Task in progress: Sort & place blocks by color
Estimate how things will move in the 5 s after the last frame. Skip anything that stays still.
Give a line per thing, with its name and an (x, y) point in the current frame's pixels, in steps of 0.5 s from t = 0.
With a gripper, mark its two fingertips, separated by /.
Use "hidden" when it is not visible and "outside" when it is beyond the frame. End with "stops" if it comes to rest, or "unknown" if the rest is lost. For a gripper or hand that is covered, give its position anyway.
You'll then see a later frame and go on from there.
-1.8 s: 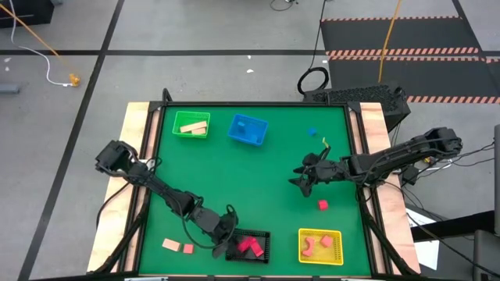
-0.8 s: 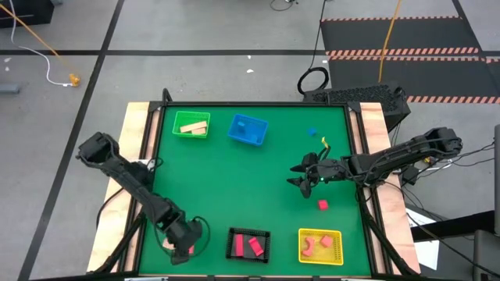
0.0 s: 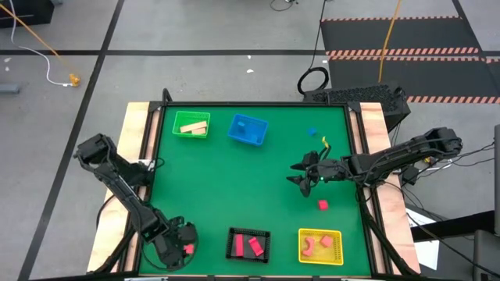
salmon square block: (188, 248) (188, 250) (205, 227) (223, 199) (253, 181) (262, 171) (262, 170) (262, 168) (262, 166) (277, 178) (305, 213)
robot's left gripper: (188, 246)/(188, 257) (188, 244)/(188, 253) (202, 224)/(203, 232) (220, 196)/(222, 203) (254, 174)/(256, 182) (260, 168)/(263, 176) (259, 168)/(262, 175) (260, 165)/(262, 173) (259, 163)/(262, 171) (260, 165)/(262, 173) (255, 166)/(258, 173)
robot's right gripper: (286, 178)/(290, 168) (286, 173)/(291, 164) (286, 173)/(290, 164) (285, 172)/(289, 165) (282, 166)/(286, 159) (275, 163)/(278, 158) (259, 173)/(261, 167) (257, 173)/(260, 167) (258, 169)/(259, 168) (272, 169)/(272, 168) (304, 221)/(304, 220)

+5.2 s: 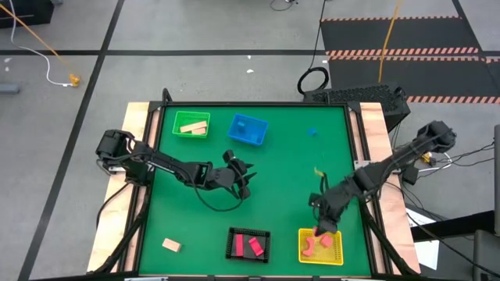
salmon square block: (317, 231) (323, 241) (327, 254) stops
bright pink rounded block: hidden hidden hidden hidden hidden hidden hidden (285, 190) (273, 190) (262, 193) (259, 199)
robot's left gripper: (253, 166)/(257, 173) (253, 166)/(256, 173) (252, 166)/(256, 173) (252, 166)/(256, 173) (252, 166)/(256, 173) (251, 166)/(255, 173) (252, 166)/(255, 173) (258, 163)/(260, 171) (266, 181)/(264, 189) (265, 191)/(262, 199) (264, 196)/(260, 204)
robot's right gripper: (316, 235)/(316, 234) (320, 242)/(322, 240) (314, 234)/(317, 230) (322, 210)/(329, 206) (321, 207)/(329, 202) (319, 207)/(328, 203) (321, 206)/(326, 204) (278, 192)/(280, 188) (272, 196)/(272, 192) (263, 198)/(262, 195) (259, 203)/(258, 200)

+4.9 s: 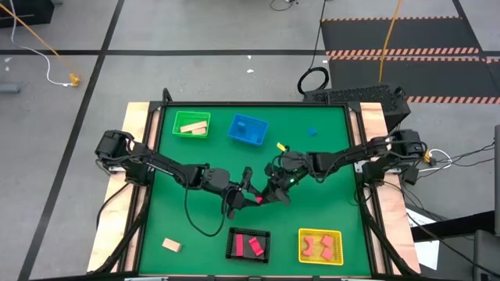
bright pink rounded block: (259, 199) (259, 199) (260, 200) (258, 207) (244, 237) (237, 243) (236, 237) stops
robot's left gripper: (264, 196)/(260, 204) (263, 197)/(261, 202) (263, 197)/(261, 201) (261, 205)/(259, 210) (248, 239)/(245, 244) (240, 236)/(238, 242) (240, 234)/(238, 243) (249, 233)/(245, 243) (254, 194)/(252, 205) (254, 175)/(254, 186) (254, 175)/(254, 186)
robot's right gripper: (259, 202)/(258, 199) (259, 203)/(258, 199) (265, 198)/(264, 194) (274, 180)/(274, 175) (297, 154)/(303, 145) (301, 149)/(307, 139) (301, 149)/(307, 139) (307, 148)/(310, 135) (315, 140)/(315, 128) (307, 128)/(316, 121) (306, 132)/(316, 128)

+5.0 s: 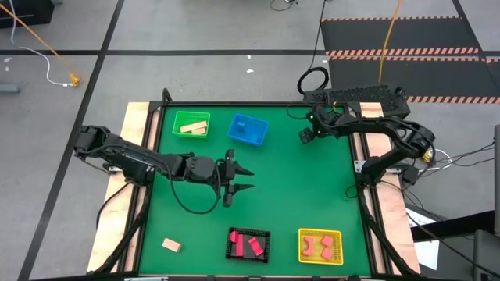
robot's right gripper: (306, 132)/(316, 128) (308, 133)/(313, 130) (299, 145)/(301, 143) (298, 151)/(299, 149) (295, 151)/(298, 143) (297, 145)/(303, 138) (296, 142)/(304, 144) (294, 145)/(302, 148) (295, 149)/(303, 153) (297, 147)/(305, 149) (288, 139)/(296, 138)

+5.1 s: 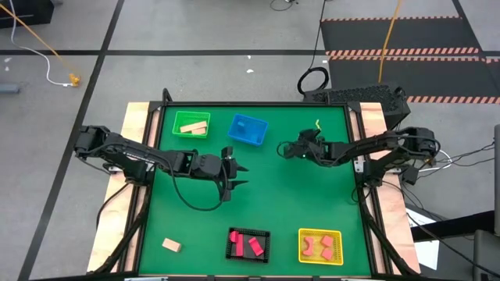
robot's right gripper: (289, 141)/(297, 139) (290, 148)/(298, 148) (291, 151)/(299, 151) (287, 167)/(295, 164) (282, 166)/(289, 164) (280, 181)/(283, 179) (279, 174)/(283, 171) (292, 173)/(300, 170) (293, 168)/(302, 167) (291, 170)/(301, 168) (294, 170)/(298, 166)

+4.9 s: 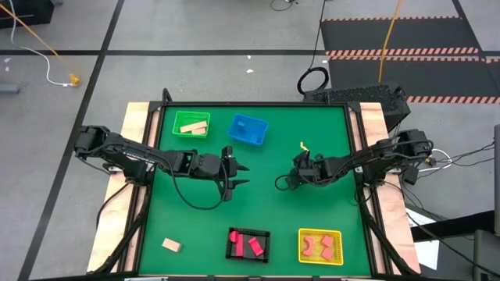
small blue block: hidden (281, 161) (267, 139) (257, 130) (254, 134) (254, 138) stops
robot's left gripper: (249, 170)/(249, 180) (250, 169)/(250, 179) (247, 165)/(249, 174) (238, 169)/(242, 176) (233, 170)/(238, 176) (209, 193)/(212, 201) (180, 219)/(180, 229) (170, 236)/(169, 247) (174, 239)/(169, 249) (174, 236)/(169, 246) (184, 228)/(183, 235)
robot's right gripper: (294, 170)/(299, 166) (280, 163)/(284, 159) (262, 136)/(265, 132) (253, 131)/(256, 128) (251, 132)/(257, 126) (256, 131)/(264, 121) (280, 135)/(287, 125) (295, 141)/(302, 132) (300, 147)/(306, 139) (301, 151)/(308, 142) (301, 151)/(308, 142)

